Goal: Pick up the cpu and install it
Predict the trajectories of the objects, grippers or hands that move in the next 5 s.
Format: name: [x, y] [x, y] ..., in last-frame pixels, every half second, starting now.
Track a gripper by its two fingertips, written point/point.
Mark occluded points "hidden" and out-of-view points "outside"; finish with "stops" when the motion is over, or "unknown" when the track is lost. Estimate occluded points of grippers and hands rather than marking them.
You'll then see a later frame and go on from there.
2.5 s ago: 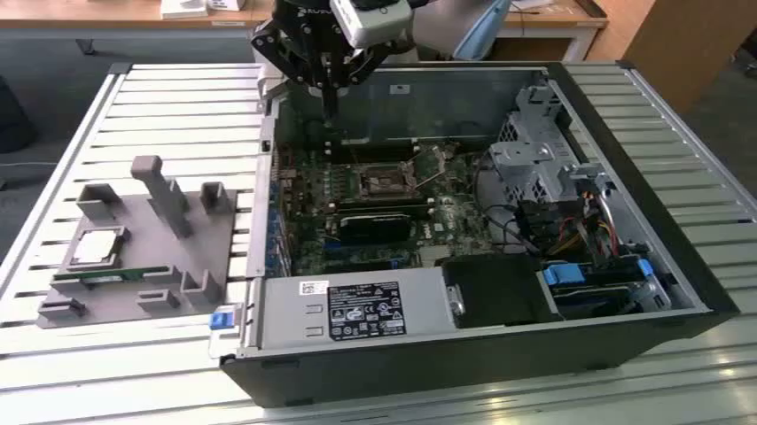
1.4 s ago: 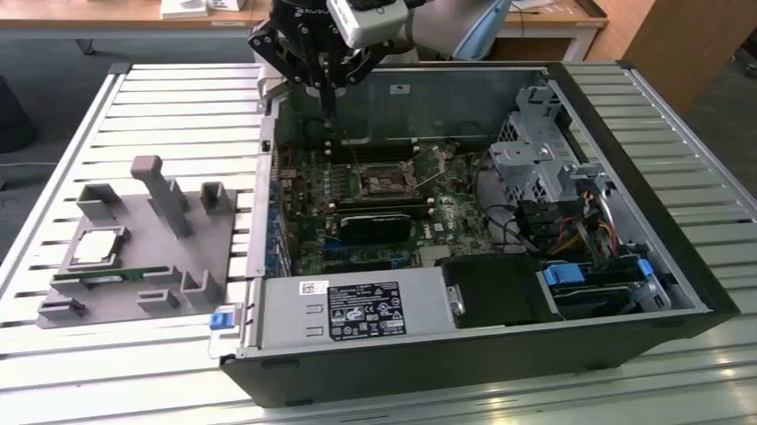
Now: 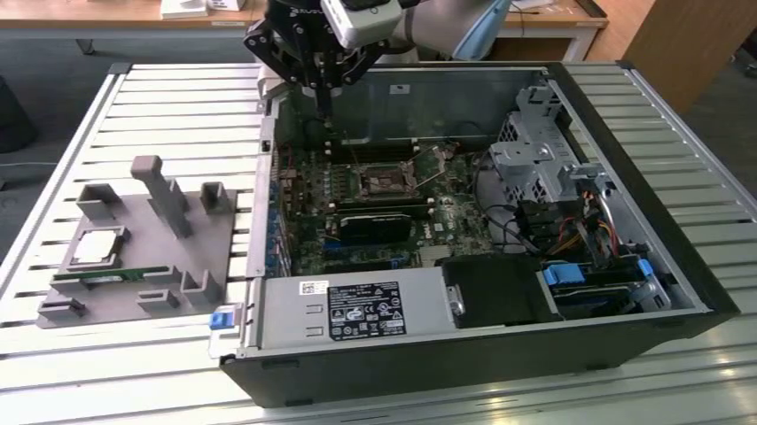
gripper: [328, 120]/[328, 120] [326, 121]/[326, 121] [324, 121]/[324, 121] [322, 121]/[322, 121] [321, 121]/[320, 121] [319, 121]/[319, 121] [317, 121]/[317, 121] [313, 121]/[313, 121] [310, 121]/[309, 121] [307, 122]/[306, 122] [303, 122]/[303, 122]

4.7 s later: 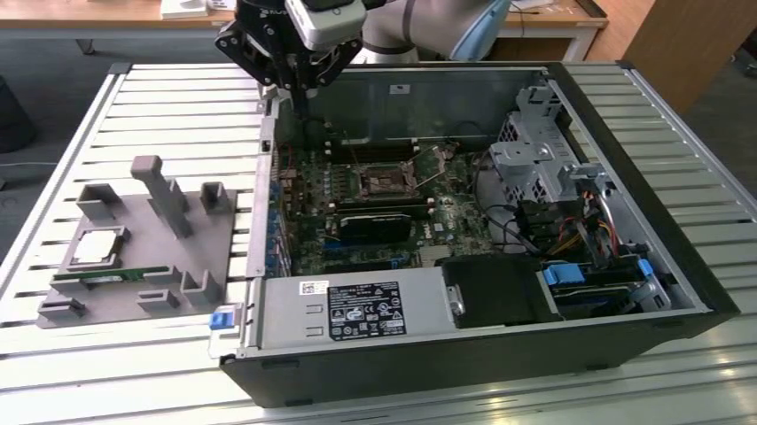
gripper: [305, 122]/[305, 122] [302, 122]/[302, 122] [299, 122]/[299, 122] [295, 123]/[294, 123] [291, 123]/[291, 123] [288, 123]/[287, 123] [284, 124]/[284, 124] [281, 124]/[280, 124] [277, 124]/[277, 124] [274, 124]/[273, 124] [270, 125]/[270, 125]

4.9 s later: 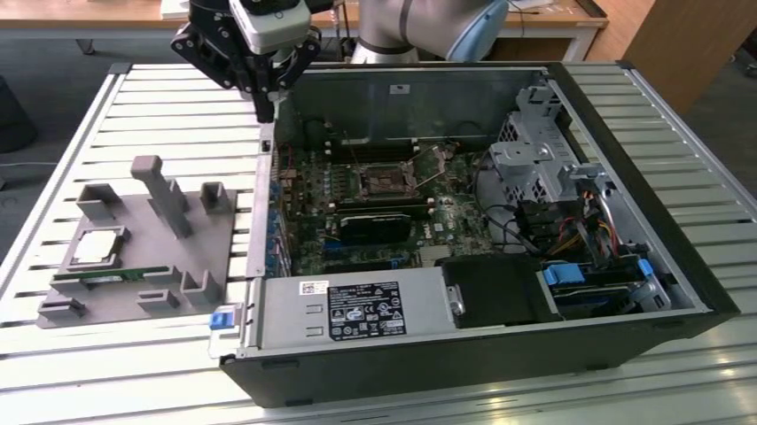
gripper: [271, 125]/[270, 125] [267, 125]/[267, 125] [264, 125]/[263, 125] [260, 125]/[260, 125] [256, 126]/[256, 126] [253, 126]/[253, 126] [250, 127]/[249, 127] [247, 127]/[246, 127] [244, 127]/[243, 127] [237, 127]/[237, 127] [231, 128]/[231, 128]

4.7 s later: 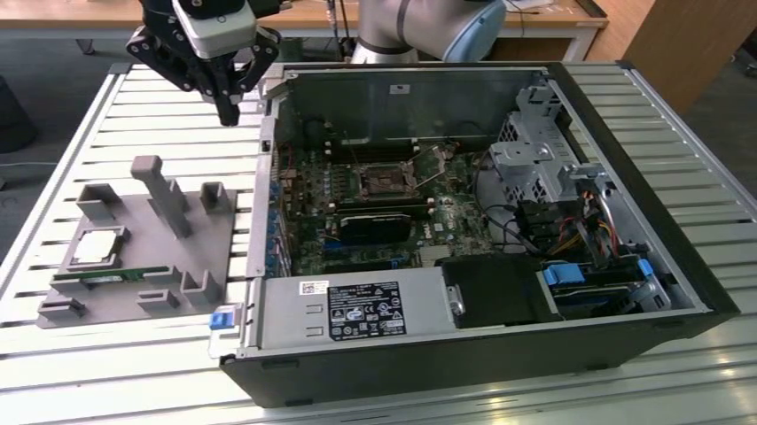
gripper: [235, 128]/[234, 128] [229, 128]/[228, 128] [223, 129]/[223, 129] [218, 129]/[218, 129] [214, 129]/[213, 129] [210, 130]/[209, 130] [206, 130]/[205, 130] [201, 131]/[201, 131] [197, 131]/[197, 131] [194, 131]/[193, 131] [190, 132]/[189, 132]

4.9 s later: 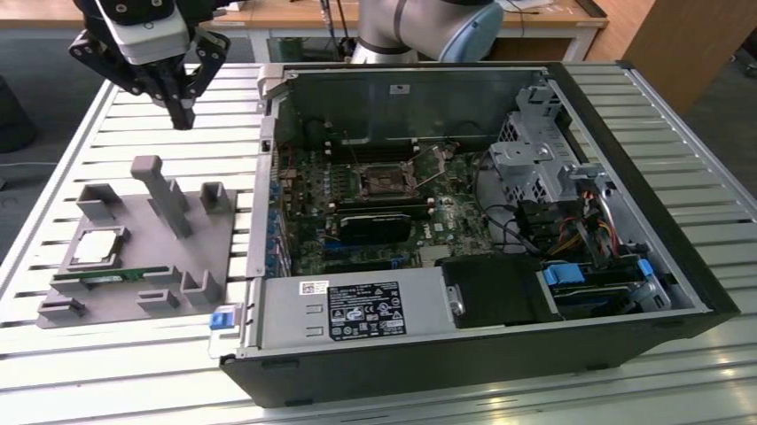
gripper: [191, 132]/[190, 132] [187, 132]/[186, 132] [183, 132]/[182, 132] [179, 133]/[178, 133] [173, 133]/[173, 133] [165, 134]/[165, 134] [158, 134]/[157, 134] [151, 135]/[151, 135] [144, 136]/[144, 136] [137, 136]/[136, 136] [130, 137]/[129, 137]

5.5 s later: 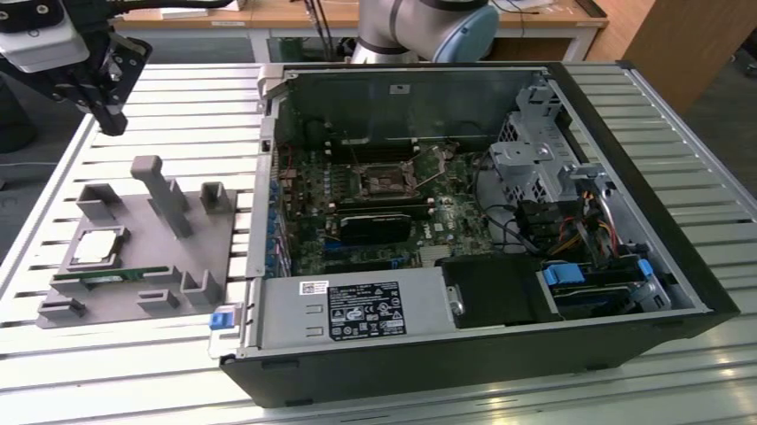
gripper: [122, 137]/[122, 137] [113, 138]/[113, 138] [102, 139]/[101, 139] [91, 140]/[90, 140] [81, 140]/[80, 140] [70, 141]/[69, 141] [61, 142]/[61, 142] [54, 142]/[53, 142] [47, 142]/[46, 142] [40, 143]/[39, 143] [33, 143]/[33, 143]

